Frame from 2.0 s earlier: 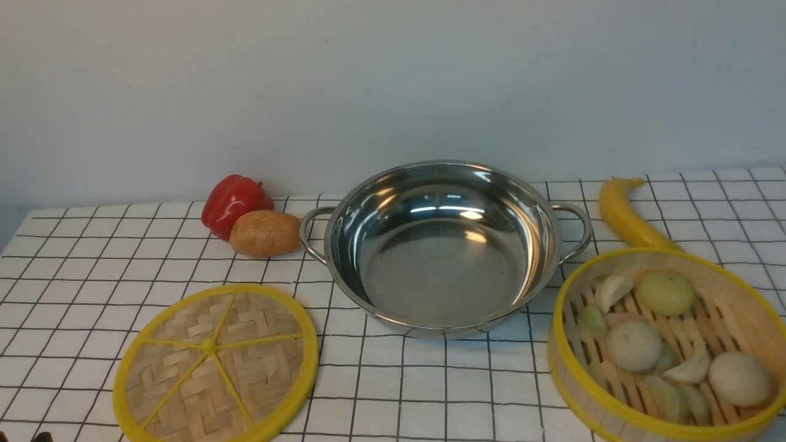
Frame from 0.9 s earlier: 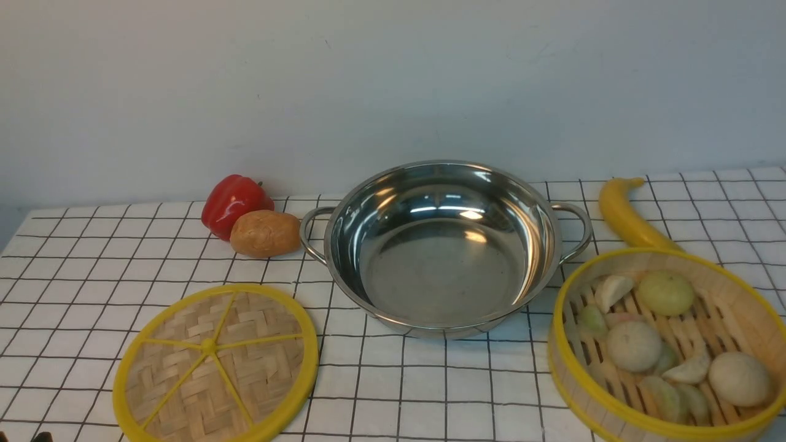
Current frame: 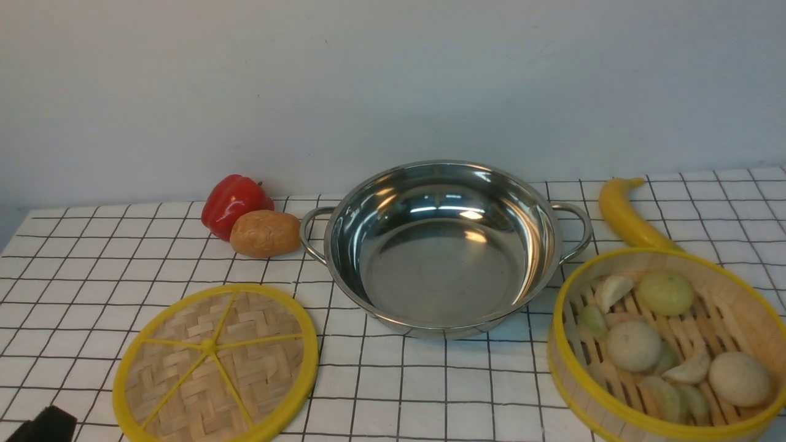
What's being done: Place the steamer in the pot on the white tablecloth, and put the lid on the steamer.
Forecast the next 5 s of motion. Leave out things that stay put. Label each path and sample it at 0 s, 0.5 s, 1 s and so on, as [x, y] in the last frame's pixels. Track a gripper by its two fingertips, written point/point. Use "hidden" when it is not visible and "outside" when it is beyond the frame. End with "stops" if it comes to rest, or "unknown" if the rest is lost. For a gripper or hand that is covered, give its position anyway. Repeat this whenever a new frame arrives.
bamboo steamer with buns: [669, 347] [669, 347] [669, 347] [669, 347] [669, 347] [669, 347] [671, 349] [640, 322] [581, 270] [491, 210] [430, 228]
robot's left gripper: [50, 434]/[71, 423] outside outside/[31, 340] [110, 359]/[140, 361] [130, 375]/[158, 378] [133, 367]/[161, 369] stops
robot's right gripper: outside outside outside outside outside [784, 321]/outside [767, 353]/outside outside outside [582, 184]/[587, 184] [505, 208]/[510, 207]

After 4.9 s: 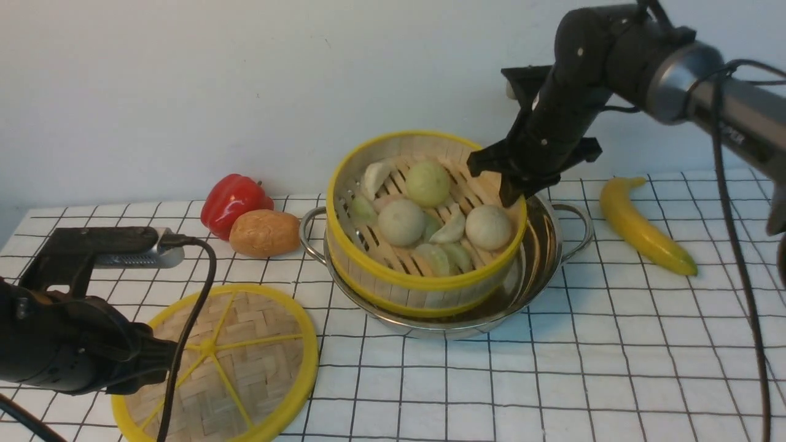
bamboo steamer with buns: [426, 225] [445, 242] [441, 245] stops
yellow-rimmed woven lid: [215, 366] [215, 366] [215, 366] [215, 366] [215, 366] [215, 366] [215, 366] [215, 366] [215, 366] [180, 303] [274, 217]
robot's left gripper: [136, 368]/[164, 369] [136, 368]/[164, 369] [137, 368]/[164, 369] [137, 368]/[164, 369] [143, 336]/[170, 337] [162, 321]/[187, 322] [189, 328]/[212, 328] [193, 339]/[216, 338] [202, 345]/[217, 345] [144, 320]/[157, 321] [337, 165]/[350, 169]
robot's right gripper: [507, 197]/[511, 197] [520, 217]/[525, 217] [519, 222]/[524, 222] [515, 228]/[521, 227] [499, 198]/[535, 193] outside outside outside outside outside outside

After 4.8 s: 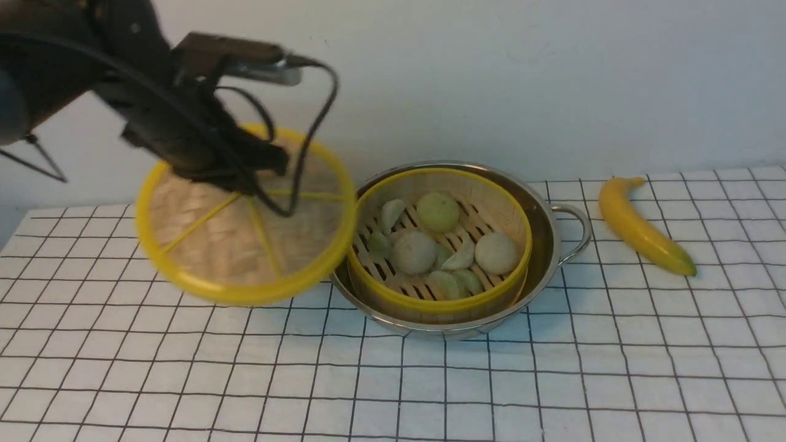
yellow-rimmed woven lid: [247, 214] [329, 223] [411, 232] [438, 234] [438, 233] [438, 233] [436, 224] [437, 224] [438, 229] stops
robot's left gripper: [215, 195]/[228, 198] [429, 181]/[440, 186] [435, 195]/[445, 201] [437, 202]/[447, 208] [435, 197]/[446, 203] [435, 196]/[446, 202] [436, 185]/[447, 191] [436, 184]/[447, 190] [437, 193]/[448, 199] stops

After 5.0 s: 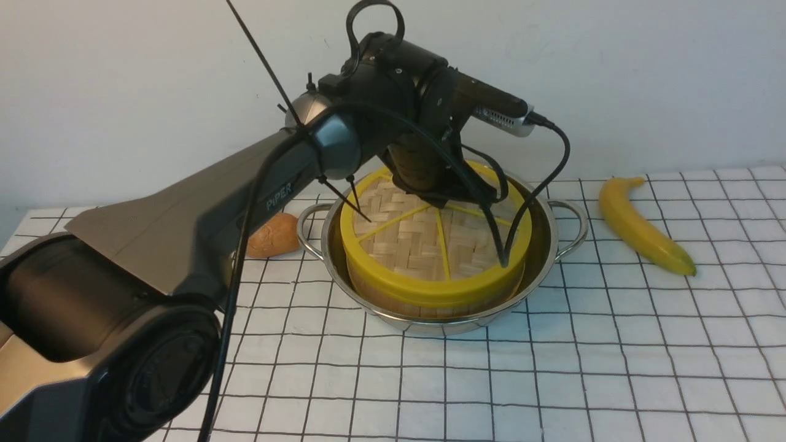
robot's left gripper: [432, 194]/[443, 199] [432, 194]/[442, 200] [430, 193]/[444, 201] [405, 159]/[446, 184] [344, 70]/[345, 70] outside [102, 107]/[102, 107] [134, 361]/[135, 362] [150, 376]/[154, 378] [70, 371]/[78, 374] outside

